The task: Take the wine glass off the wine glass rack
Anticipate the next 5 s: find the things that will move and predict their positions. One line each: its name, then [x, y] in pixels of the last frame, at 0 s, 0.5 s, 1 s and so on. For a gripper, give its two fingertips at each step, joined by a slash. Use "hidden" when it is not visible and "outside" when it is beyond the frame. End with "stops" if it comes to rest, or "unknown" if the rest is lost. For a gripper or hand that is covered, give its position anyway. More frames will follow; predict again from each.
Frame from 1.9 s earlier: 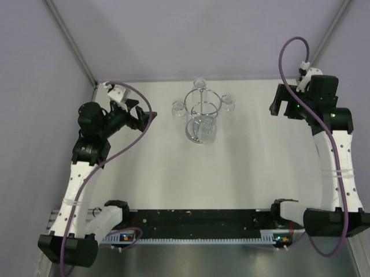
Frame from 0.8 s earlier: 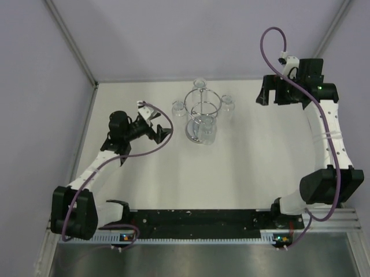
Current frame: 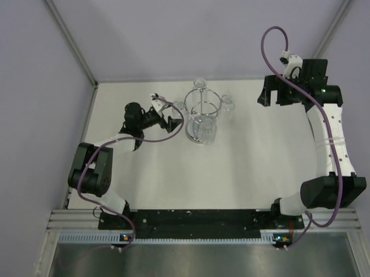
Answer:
clear wine glass: [179, 112] [179, 112] [179, 112] [174, 112] [164, 118] [156, 124] [151, 123] [146, 123] [144, 125] stops
robot's left gripper: [174, 105]/[184, 119] [179, 106]/[186, 118] [180, 106]/[187, 118] [174, 106]/[182, 118] [162, 114]/[172, 124] [150, 130]/[160, 133] [156, 128]/[157, 119] [155, 130]/[151, 116] stops
robot's right gripper: [259, 100]/[280, 98] [260, 101]/[281, 98] [261, 101]/[282, 97] [262, 98]/[283, 94] [260, 92]/[281, 88] [223, 95]/[241, 77] [179, 128]/[188, 106] [164, 132]/[170, 117] [156, 129]/[163, 116] [154, 121]/[154, 121] [155, 120]/[155, 120]

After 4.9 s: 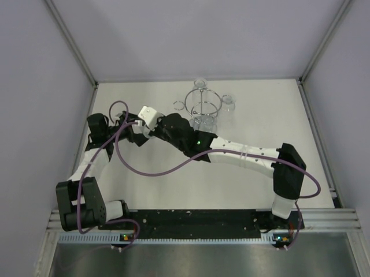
clear wine glass: [145, 127] [153, 124] [159, 123] [210, 86] [252, 90] [270, 113] [269, 111] [274, 109] stops
robot's left gripper: [155, 132]/[151, 117] [151, 146]/[147, 129] [150, 146]/[146, 129] [149, 145]/[147, 131] [140, 136]/[146, 129] [145, 123]/[155, 133] [165, 129]/[171, 145] [185, 131]/[191, 149] [193, 128]/[202, 146] [204, 128]/[212, 145] [209, 127]/[217, 139]
robot's right gripper: [155, 121]/[155, 120] [160, 113]/[161, 112] [165, 117]/[165, 116] [186, 92]/[186, 91] [304, 76]/[305, 76] [278, 114]/[279, 114] [278, 102]/[279, 102] [277, 105]/[287, 103] [276, 94]/[297, 91] [276, 94]/[298, 92] [276, 98]/[298, 97]

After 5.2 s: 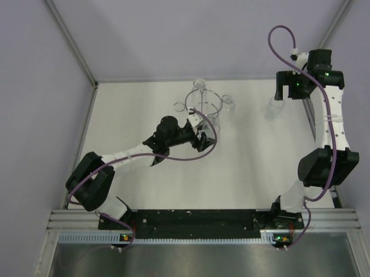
clear wine glass: [210, 130] [211, 133] [199, 144] [170, 141] [162, 144] [155, 147] [160, 151] [203, 153] [261, 139] [284, 136] [285, 127]
robot's left gripper: [209, 127]/[217, 140] [210, 129]/[216, 144] [197, 140]/[203, 155] [169, 144]/[176, 147] [165, 152]/[168, 146] [163, 155]/[162, 143] [163, 158]/[161, 140] [155, 145]/[158, 133] [152, 141]/[161, 137] [161, 136]/[173, 151] [164, 137]/[175, 154]
robot's right gripper: [276, 98]/[298, 97] [277, 98]/[299, 97] [272, 97]/[294, 92] [221, 115]/[233, 94] [181, 154]/[184, 138] [165, 148]/[169, 137] [164, 143]/[164, 142] [203, 146]/[203, 145] [273, 133]/[274, 132] [293, 138]/[294, 138] [297, 123]/[298, 123]

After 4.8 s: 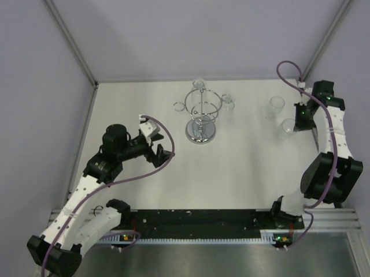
clear wine glass: [286, 129] [284, 123] stops
clear wine glass: [227, 107] [227, 107] [227, 107] [227, 107] [227, 107] [227, 107] [227, 107] [227, 107] [228, 106] [229, 104] [235, 103]
robot's left gripper: [164, 137]/[174, 153] [165, 136]/[175, 153] [167, 135]/[177, 151] [161, 115]/[176, 132] [151, 83]/[170, 96] [144, 74]/[163, 85] [143, 74]/[163, 85] [143, 73]/[162, 85] [144, 74]/[163, 86] [145, 76]/[164, 88] [146, 76]/[165, 88]
robot's right gripper: [296, 130]/[297, 130] [294, 120]/[294, 120] [287, 120]/[297, 120] [274, 100]/[291, 96] [240, 112]/[250, 102] [230, 116]/[237, 103] [223, 116]/[229, 103] [223, 114]/[229, 103] [223, 113]/[227, 104] [224, 112]/[229, 104] [230, 109]/[237, 101]

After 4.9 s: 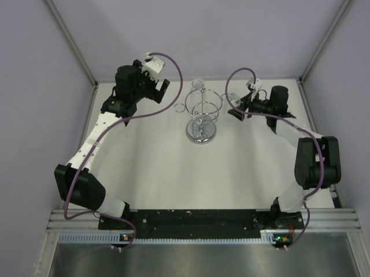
clear wine glass: [234, 103] [240, 102] [248, 105] [251, 115] [235, 136] [220, 165] [223, 198] [232, 216] [230, 212] stops
robot's left gripper: [146, 76]/[165, 88] [139, 80]/[158, 90] [132, 109]/[151, 116] [129, 112]/[149, 120] [131, 131]/[148, 146] [155, 129]/[164, 146] [167, 134]/[172, 151] [166, 149]/[171, 166] [167, 151]/[172, 167] [167, 151]/[172, 168] [161, 141]/[170, 158]
robot's right gripper: [229, 110]/[236, 102] [235, 110]/[244, 103] [245, 112]/[255, 105] [247, 123]/[258, 116] [236, 144]/[245, 134] [210, 154]/[214, 145] [205, 153]/[205, 152] [218, 159]/[218, 158] [231, 181]/[233, 165] [235, 191]/[235, 177] [235, 190]/[235, 180]

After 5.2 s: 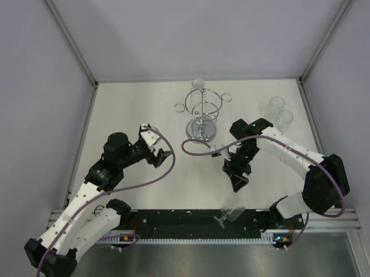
clear wine glass: [231, 213] [231, 213] [231, 213] [231, 213] [231, 213] [231, 214] [230, 217] [226, 218] [224, 218] [225, 210] [236, 184]
robot's left gripper: [161, 137]/[172, 152] [155, 127]/[169, 140] [122, 87]/[148, 102] [132, 120]/[151, 134] [117, 117]/[139, 128] [113, 115]/[135, 127] [115, 115]/[136, 127] [115, 117]/[136, 129] [116, 118]/[137, 131] [121, 126]/[141, 136] [136, 142]/[153, 148]
robot's right gripper: [235, 191]/[235, 181] [234, 191]/[236, 181] [235, 189]/[237, 177] [233, 186]/[235, 178] [234, 193]/[233, 187] [238, 198]/[239, 192] [234, 208]/[233, 201] [223, 204]/[222, 201] [221, 207]/[221, 205] [221, 201]/[221, 201] [238, 183]/[238, 182]

